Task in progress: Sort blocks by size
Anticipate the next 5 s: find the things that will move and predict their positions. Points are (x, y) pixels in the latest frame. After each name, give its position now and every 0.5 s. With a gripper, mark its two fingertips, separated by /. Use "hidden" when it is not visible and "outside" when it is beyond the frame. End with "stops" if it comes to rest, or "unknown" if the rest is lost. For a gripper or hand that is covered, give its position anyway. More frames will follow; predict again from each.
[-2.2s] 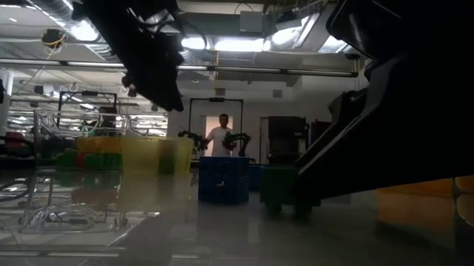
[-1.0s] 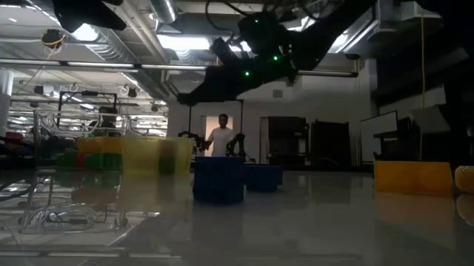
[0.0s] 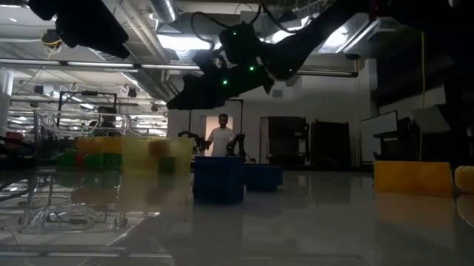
small blue block: (218, 180) (218, 180) (218, 180) (218, 180) (218, 180) (220, 172) (225, 150) (205, 79) (176, 98) hidden hidden
robot's left gripper: (129, 54)/(127, 42) (152, 56)/(151, 41) (189, 79)/(191, 66) (221, 131)/(215, 133) (230, 152)/(217, 152) (222, 168)/(208, 171) (228, 145)/(223, 144) (202, 71)/(202, 70) (170, 100)/(173, 101) (164, 107)/(172, 109) (166, 109)/(172, 109)
robot's right gripper: (168, 101)/(178, 102) (198, 74)/(204, 76) (250, 51)/(250, 56) (292, 41)/(279, 49) (329, 11)/(304, 28) outside/(314, 14) outside/(311, 19) (300, 71)/(290, 83) (287, 97)/(280, 107) (280, 89)/(275, 103) (244, 119)/(256, 132)

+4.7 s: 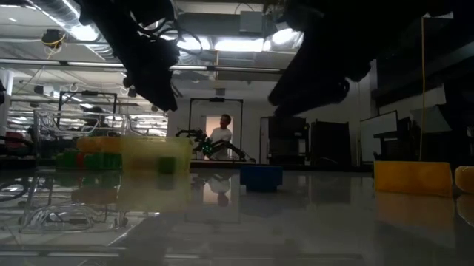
small blue block: (261, 178) (261, 178) (261, 178) (256, 172) (226, 142) (185, 102) (163, 100) hidden hidden hidden hidden
robot's left gripper: (167, 109)/(173, 109) (166, 109)/(172, 109) (166, 109)/(172, 109) (166, 109)/(172, 109) (162, 101)/(168, 100) (142, 65)/(144, 54) (134, 50)/(136, 37) (126, 71)/(127, 60) (139, 79)/(136, 69) (173, 84)/(173, 77) (175, 84)/(175, 78)
robot's right gripper: (269, 97)/(275, 110) (238, 134)/(252, 143) (244, 139)/(259, 144) (249, 179)/(263, 175) (221, 145)/(230, 145) (180, 100)/(188, 104) (156, 96)/(165, 102) (157, 93)/(170, 101) (230, 89)/(235, 94) (326, 85)/(316, 91) (399, 121)/(380, 121)

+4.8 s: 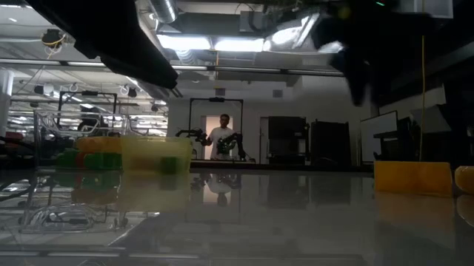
small red block: hidden hidden hidden hidden hidden hidden hidden hidden (214, 78) (156, 95) (149, 116)
robot's left gripper: (174, 85)/(175, 79) (175, 84)/(176, 78) (177, 82)/(178, 74) (177, 82)/(178, 74) (176, 82)/(178, 74) (176, 82)/(178, 75) (176, 82)/(178, 75) (176, 55)/(177, 44) (146, 7)/outside (136, 8)/outside (136, 8)/outside
robot's right gripper: (369, 97)/(352, 100) (401, 143)/(383, 140) (387, 158)/(373, 150) (375, 157)/(365, 152) (378, 159)/(369, 155) (379, 173)/(371, 169) (373, 174)/(368, 172) (292, 120)/(291, 126) (209, 69)/(213, 77) (150, 89)/(157, 94) (148, 96)/(157, 100)

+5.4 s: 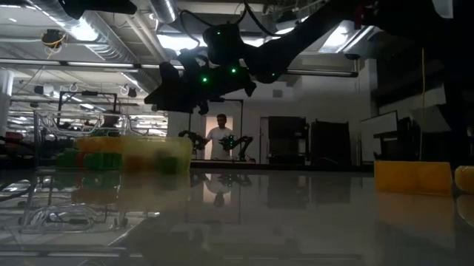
large rectangular yellow block: (413, 179) (413, 179) (413, 179) (413, 179) (413, 179) (413, 179) (408, 178) (407, 177) (402, 176) (389, 171) (340, 147)
robot's left gripper: (136, 8)/outside (135, 8)/outside (190, 37)/(191, 19) (231, 69)/(234, 56) (231, 67)/(233, 56) (231, 67)/(233, 55) (230, 69)/(233, 57) (228, 72)/(230, 62) (227, 75)/(228, 65) (227, 75)/(228, 65) (222, 49)/(222, 34)
robot's right gripper: (147, 95)/(158, 101) (177, 90)/(185, 95) (256, 55)/(257, 60) (340, 44)/(338, 53) (414, 86)/(414, 95) (426, 151)/(423, 144) (418, 174)/(416, 157) (408, 168)/(407, 150) (405, 181)/(403, 159) (397, 168)/(397, 164) (356, 138)/(356, 138)

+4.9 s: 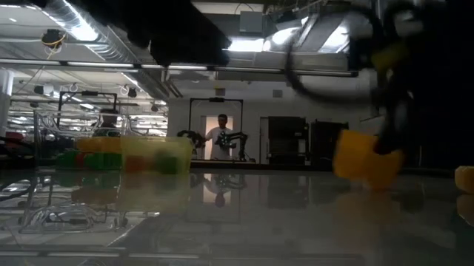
large rectangular yellow block: (367, 159) (232, 102) (124, 60) (120, 78) (112, 108) (97, 133) (73, 141) (57, 151) stops
long yellow block: (99, 145) (99, 145) (99, 145) (99, 145) (99, 145) (99, 145) (95, 147) (87, 151) stops
robot's left gripper: (226, 64)/(227, 52) (166, 11)/outside outside outside outside outside (134, 6)/outside (150, 60)/(156, 55) (167, 52)/(174, 44) (170, 48)/(177, 37) (170, 48)/(177, 37)
robot's right gripper: (376, 147)/(376, 146) (245, 124)/(245, 123) (141, 53)/(141, 53) (134, 80)/(134, 80) (122, 87)/(126, 90) (127, 92)/(136, 97) (202, 89)/(205, 90) (318, 59)/(309, 64) outside/(462, 70) outside outside

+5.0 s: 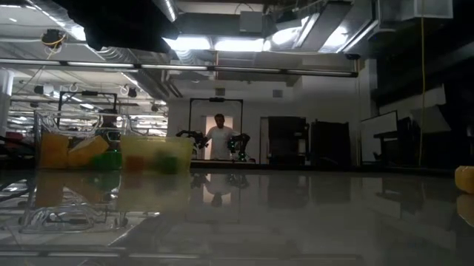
large rounded yellow block: (468, 180) (461, 180) (384, 179) (302, 178) (221, 173) (219, 173) (219, 173) (219, 173) (217, 172) (211, 168) (213, 168)
robot's left gripper: (170, 48)/(177, 37) (170, 48)/(177, 37) (170, 48)/(177, 37) (173, 44)/(181, 30) (191, 62)/(201, 48) (202, 108)/(210, 98) (230, 111)/(235, 113) (217, 134)/(221, 145) (200, 150)/(201, 164) (201, 146)/(203, 161) (205, 161)/(206, 173)
robot's right gripper: outside outside outside/(459, 162) (314, 174)/(305, 156) (206, 144)/(209, 138) (220, 109)/(218, 96) (247, 122)/(245, 107) (245, 134)/(244, 122) (243, 139)/(242, 127) (244, 152)/(240, 141) (244, 153)/(240, 143)

